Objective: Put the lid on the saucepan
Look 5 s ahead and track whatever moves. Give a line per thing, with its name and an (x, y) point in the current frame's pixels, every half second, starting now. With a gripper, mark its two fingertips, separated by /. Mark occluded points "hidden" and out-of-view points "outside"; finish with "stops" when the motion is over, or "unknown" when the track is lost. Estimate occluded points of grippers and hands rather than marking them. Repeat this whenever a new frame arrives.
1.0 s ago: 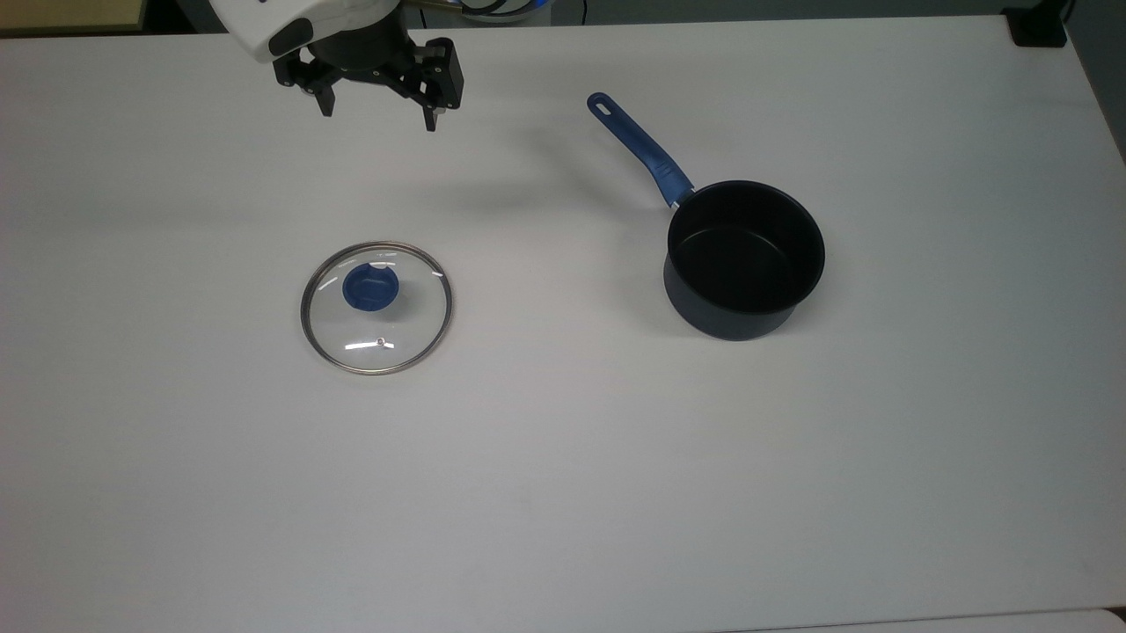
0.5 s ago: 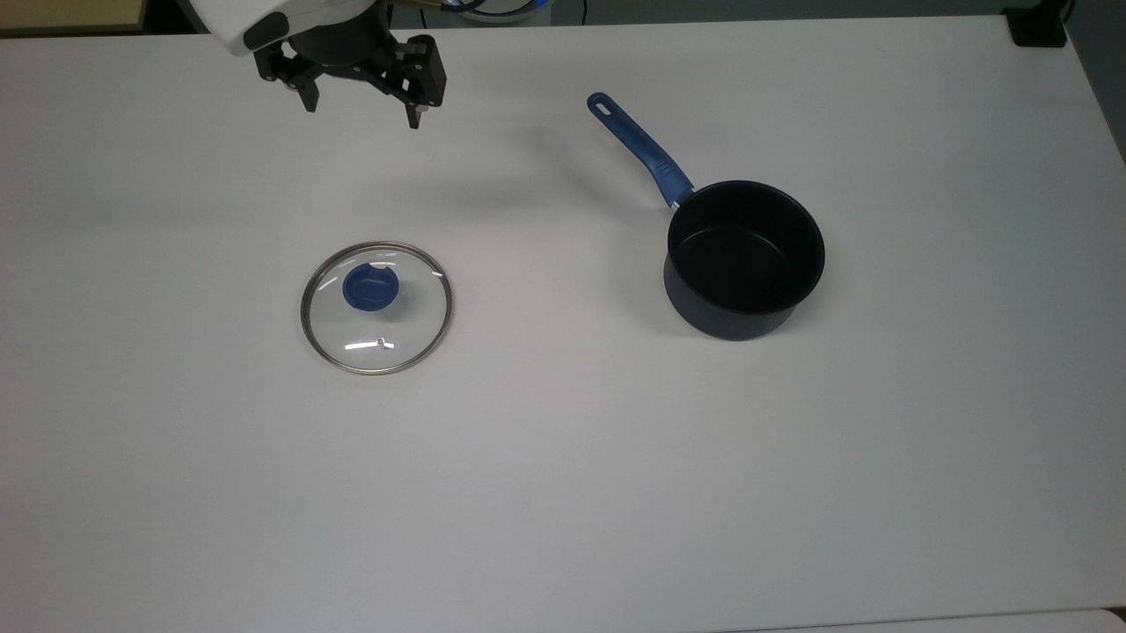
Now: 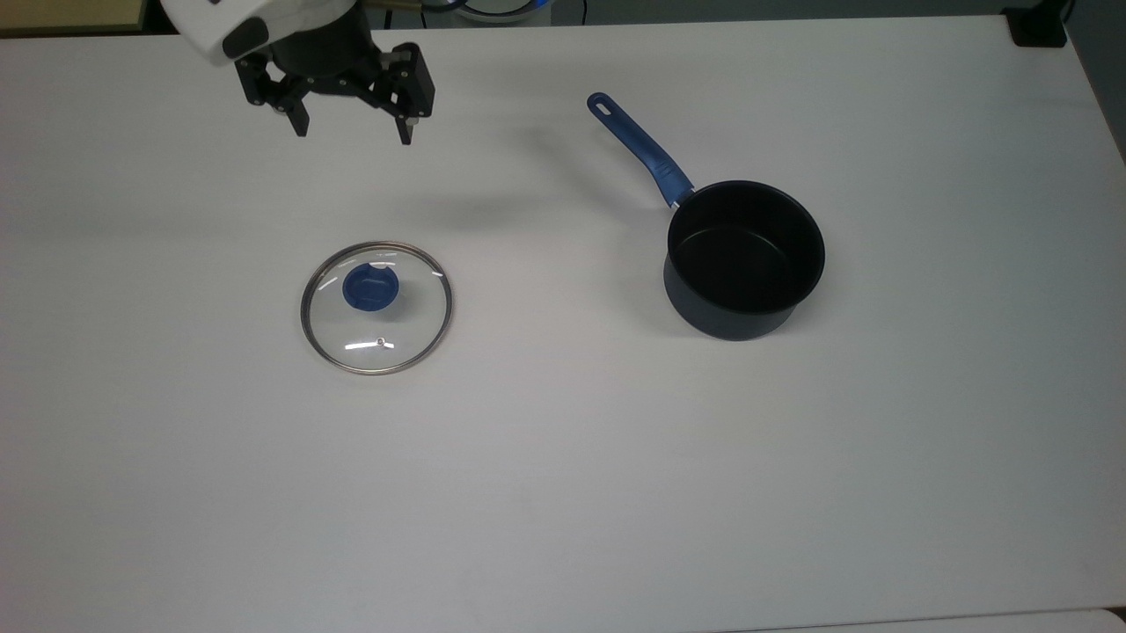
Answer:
glass lid with blue knob: (377, 308) (377, 308) (377, 308) (377, 308) (377, 308) (368, 306) (348, 274) (412, 247) (599, 233) (737, 193) (744, 219)
gripper: (309, 127)/(403, 135) (322, 204)/(408, 212) (332, 258)/(411, 271) (341, 280)/(416, 292) (346, 288)/(406, 299) (346, 289)/(397, 298) (313, 256)/(367, 267) (369, 219)/(427, 232) (572, 211)/(631, 222) (722, 170)/(780, 179) (727, 200)/(784, 210)

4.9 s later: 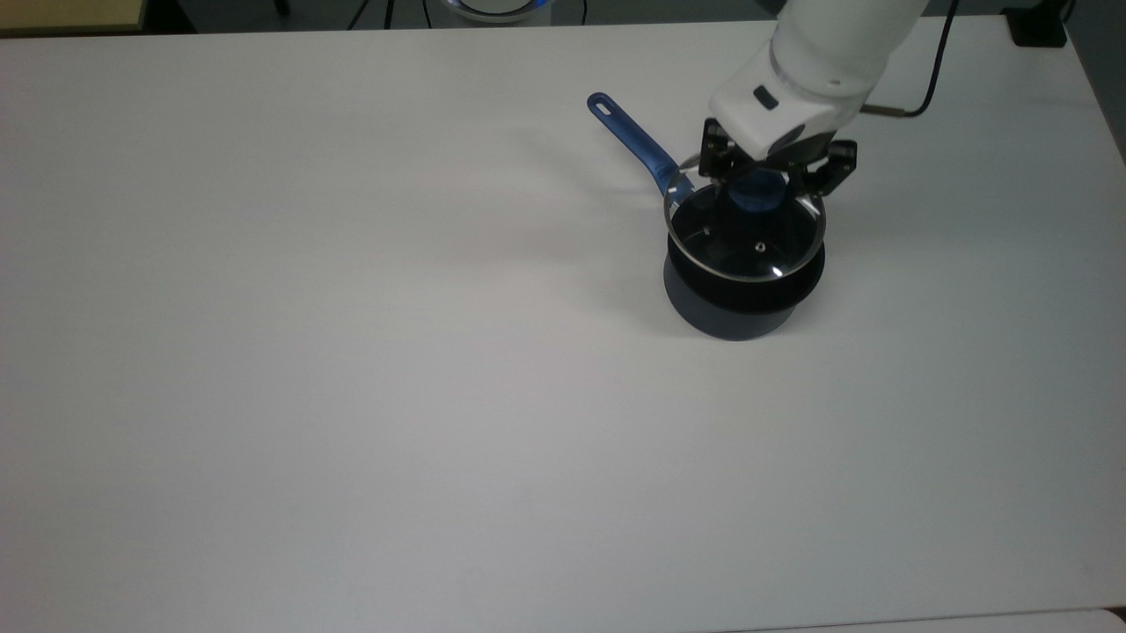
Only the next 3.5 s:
glass lid with blue knob: (744, 215) (744, 232) (744, 240) stops
gripper: (727, 190)/(784, 200) (726, 210)/(782, 222) (725, 220)/(781, 232) (727, 224)/(783, 237) (717, 218)/(797, 237) (710, 190)/(794, 208) (645, 117)/(737, 128) (424, 101)/(521, 110)

